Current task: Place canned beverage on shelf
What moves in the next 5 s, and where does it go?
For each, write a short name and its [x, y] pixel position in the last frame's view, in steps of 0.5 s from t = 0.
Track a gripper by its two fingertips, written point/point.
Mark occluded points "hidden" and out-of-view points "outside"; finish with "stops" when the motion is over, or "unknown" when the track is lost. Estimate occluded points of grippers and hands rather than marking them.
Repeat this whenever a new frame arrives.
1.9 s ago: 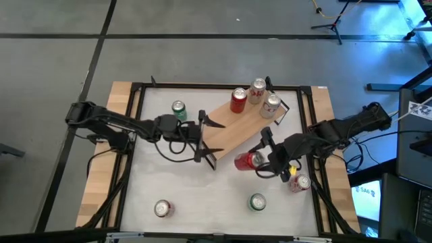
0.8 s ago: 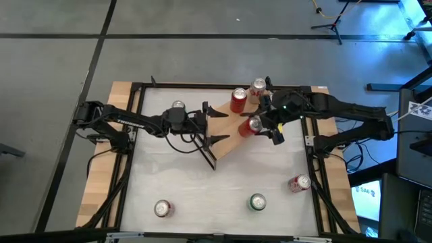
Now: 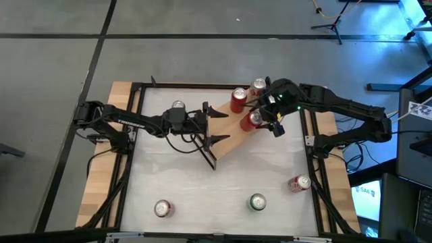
robot's left gripper: [229, 116]/[230, 135] [229, 115]/[230, 133] [229, 115]/[230, 133] [229, 115]/[230, 133] [229, 115]/[230, 133] [229, 115]/[233, 132] [244, 115]/[249, 132] [243, 113]/[250, 129] [246, 113]/[253, 129] [250, 112]/[258, 128] [250, 112]/[258, 127]

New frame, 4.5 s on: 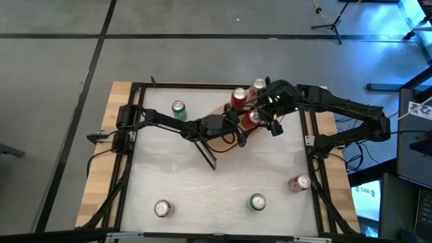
robot's left gripper: [250, 112]/[258, 128] [250, 112]/[258, 127] [250, 113]/[257, 126] [250, 113]/[257, 125] [250, 111]/[257, 123] [248, 109]/[256, 119] [248, 109]/[256, 119] [249, 110]/[257, 121] stops
robot's right gripper: [255, 125]/[251, 111] [255, 125]/[250, 111] [255, 125]/[251, 111] [256, 125]/[250, 107] [256, 119]/[251, 100] [257, 116]/[253, 96] [257, 116]/[253, 96] [257, 116]/[253, 97] [257, 116]/[253, 97] [261, 116]/[257, 96] [266, 119]/[261, 100]

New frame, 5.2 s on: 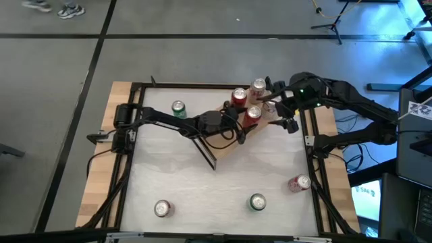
robot's left gripper: [250, 109]/[257, 124] [245, 109]/[252, 125] [237, 112]/[242, 130] [234, 117]/[237, 138] [226, 104]/[234, 122] [210, 115]/[218, 132] [187, 167]/[194, 179] [155, 197]/[170, 204] [151, 205]/[167, 213] [156, 203]/[170, 212] [160, 200]/[172, 212]

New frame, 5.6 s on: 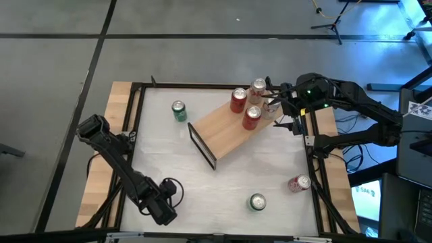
pink soda can: hidden hidden hidden hidden hidden hidden [189, 173] [207, 155] [210, 122] [209, 118] [204, 123]
robot's left gripper: [160, 200]/[170, 214] [162, 201]/[171, 216] [163, 200]/[169, 216] [163, 200]/[168, 213] [167, 192]/[174, 203] [176, 181]/[183, 192] [187, 167]/[194, 178] [202, 144]/[210, 152] [206, 114]/[214, 121] [207, 109]/[214, 117] [201, 114]/[209, 122]

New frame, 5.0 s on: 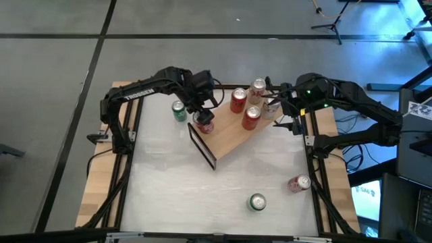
robot's left gripper: [201, 114]/[209, 122] [202, 116]/[209, 126] [204, 115]/[211, 125] [204, 115]/[212, 125] [204, 115]/[212, 125] [204, 115]/[212, 125] [204, 114]/[213, 125] [204, 114]/[212, 125] [204, 109]/[212, 121] [198, 100]/[208, 115] [189, 119]/[202, 133]

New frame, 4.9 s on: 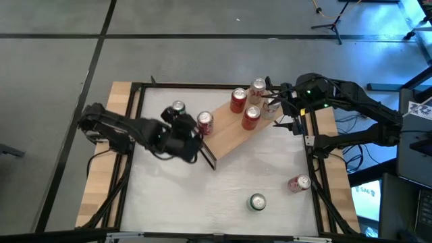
pink soda can: [205, 124] [205, 124] [205, 124] [205, 124] [206, 123] [206, 122] [207, 122] [211, 121] [219, 121] [222, 113] [222, 112]
robot's left gripper: [189, 114]/[201, 128] [192, 126]/[205, 138] [194, 121]/[206, 133] [197, 121]/[209, 133] [197, 118]/[210, 130] [198, 116]/[211, 127] [200, 115]/[213, 126] [206, 116]/[215, 126] [217, 114]/[223, 126] [221, 105]/[224, 118] [222, 103]/[223, 115]

